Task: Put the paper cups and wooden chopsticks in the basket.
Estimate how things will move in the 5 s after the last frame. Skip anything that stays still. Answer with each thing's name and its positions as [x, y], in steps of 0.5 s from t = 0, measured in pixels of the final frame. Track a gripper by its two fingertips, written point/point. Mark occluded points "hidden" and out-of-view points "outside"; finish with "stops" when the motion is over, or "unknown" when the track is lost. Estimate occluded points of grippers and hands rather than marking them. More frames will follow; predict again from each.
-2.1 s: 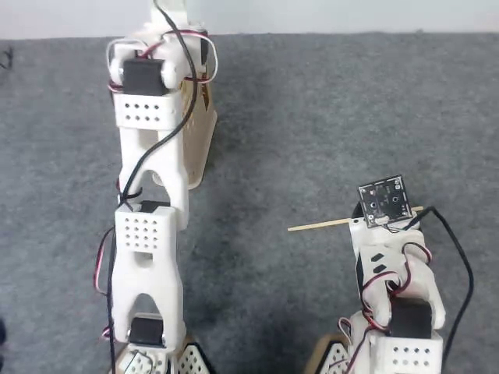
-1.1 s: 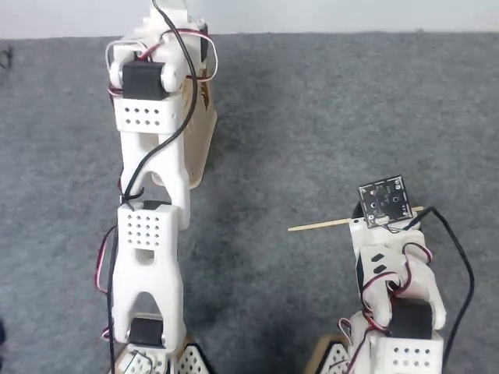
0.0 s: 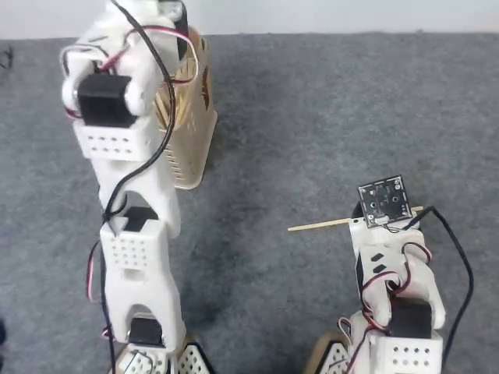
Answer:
wooden chopstick: [356, 219] [356, 219] [356, 219] [356, 219] [356, 219] [360, 222] [359, 182] hidden [162, 55] [152, 73] [150, 89]
left gripper: [148, 27]/[173, 23] [196, 70]/[220, 75] [246, 123]/[265, 134] [296, 177]/[310, 192] [332, 212]/[341, 231] [343, 221]/[347, 228] [342, 186]/[345, 190] [251, 78]/[255, 79] [160, 41]/[165, 41] [145, 73]/[155, 72] [128, 76]/[149, 73]
right gripper: [361, 202]/[367, 200] [358, 202]/[364, 200] [401, 229]/[407, 229] [444, 256]/[450, 258] [470, 273]/[476, 275] [470, 273]/[476, 275] [470, 273]/[476, 275] [462, 275]/[467, 278] [455, 277]/[460, 278] [451, 278]/[457, 279] [450, 278]/[455, 280]

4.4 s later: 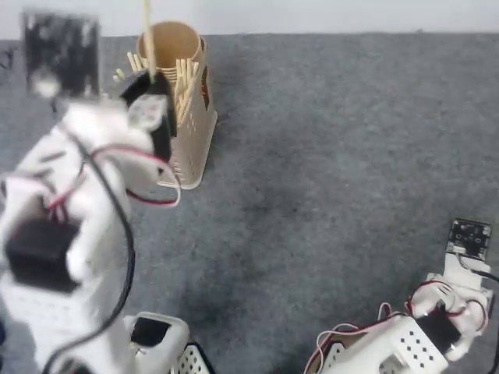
wooden chopstick: [152, 70] [151, 86] [149, 101] [148, 117] [148, 117] [148, 117] [148, 117] [151, 117] [163, 118] [177, 118] [184, 114]
beige plastic basket: [172, 117] [172, 117] [172, 117] [172, 117] [172, 117] [172, 117] [172, 117] [174, 117] [181, 116] [191, 114] [197, 110]
stack of brown paper cups: [170, 56] [170, 56] [170, 56] [170, 56] [170, 56] [170, 56] [170, 56] [173, 57] [191, 62] [211, 67] [221, 64]
left gripper: [149, 72]/[157, 72] [131, 76]/[150, 72] [114, 79]/[144, 73] [96, 82]/[137, 74] [102, 107]/[138, 97] [109, 92]/[141, 84] [121, 95]/[149, 91] [135, 104]/[157, 104] [147, 104]/[161, 107] [162, 103]/[170, 109] [172, 101]/[179, 108]
right gripper: [451, 277]/[457, 279] [450, 278]/[455, 280] [448, 279]/[454, 280] [447, 280]/[452, 281] [439, 278]/[445, 280] [438, 279]/[443, 280] [437, 279]/[443, 280] [437, 279]/[442, 280] [435, 278]/[441, 279] [429, 273]/[435, 273] [374, 190]/[380, 189]

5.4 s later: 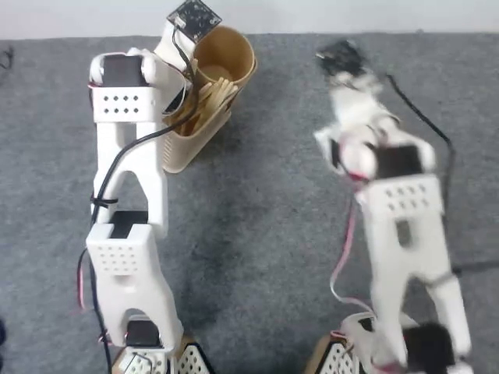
wooden chopstick: [185, 114] [175, 109] [161, 104] [152, 102] [150, 102] [150, 102] [150, 102] [151, 101] [155, 93] [162, 85] [192, 93]
beige plastic basket: [197, 109] [191, 104] [179, 101] [172, 100] [172, 100] [172, 100] [172, 100] [173, 99] [178, 95] [186, 87] [217, 96]
stack of brown paper cups: [222, 62] [209, 53] [184, 45] [174, 42] [176, 42] [176, 42] [176, 42] [178, 42] [186, 39] [194, 33] [227, 42]
left gripper: [173, 101]/[180, 108] [163, 100]/[170, 106] [145, 97]/[154, 103] [124, 84]/[139, 94] [106, 69]/[126, 86] [111, 70]/[127, 97] [139, 87]/[147, 128] [150, 97]/[155, 131] [157, 110]/[160, 129] [167, 115]/[169, 124] [197, 127]/[198, 135]
right gripper: [332, 118]/[338, 116] [306, 114]/[312, 111] [295, 113]/[300, 110] [295, 114]/[300, 111] [297, 122]/[303, 119] [301, 133]/[307, 130] [304, 140]/[309, 138] [299, 146]/[305, 144] [300, 149]/[305, 146] [319, 144]/[324, 142] [362, 132]/[368, 132]

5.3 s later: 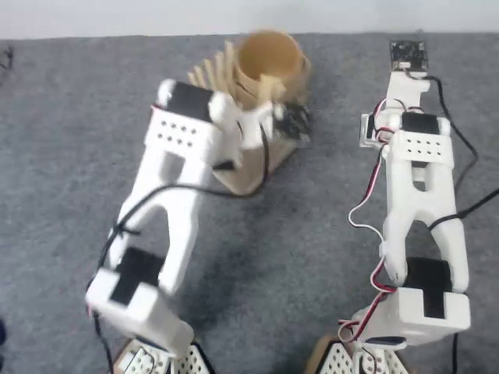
wooden chopstick: [227, 115] [236, 151] [207, 160] stops
beige plastic basket: [256, 123] [277, 164] [246, 173] stops
stack of brown paper cups: [270, 68] [304, 120] [270, 125] stops
left gripper: [230, 152]/[229, 161] [238, 191]/[235, 199] [213, 196]/[211, 205] [198, 161]/[200, 195] [30, 75]/[79, 41] [55, 136]/[87, 117] [81, 198]/[94, 193] [102, 242]/[108, 242] [126, 245]/[131, 243] [143, 245]/[148, 245] [145, 246]/[150, 246]
right gripper: [385, 129]/[391, 130] [412, 133]/[418, 135] [411, 134]/[416, 136] [408, 136]/[413, 137] [396, 127]/[402, 128] [385, 165]/[391, 165] [374, 203]/[381, 202] [357, 204]/[364, 203] [352, 231]/[358, 229] [372, 252]/[377, 252] [380, 256]/[386, 256]

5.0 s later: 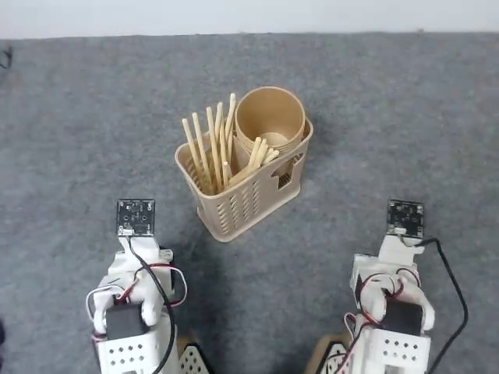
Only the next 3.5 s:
right gripper: [380, 256]/[386, 256] [371, 254]/[376, 255] [362, 253]/[367, 253] stops

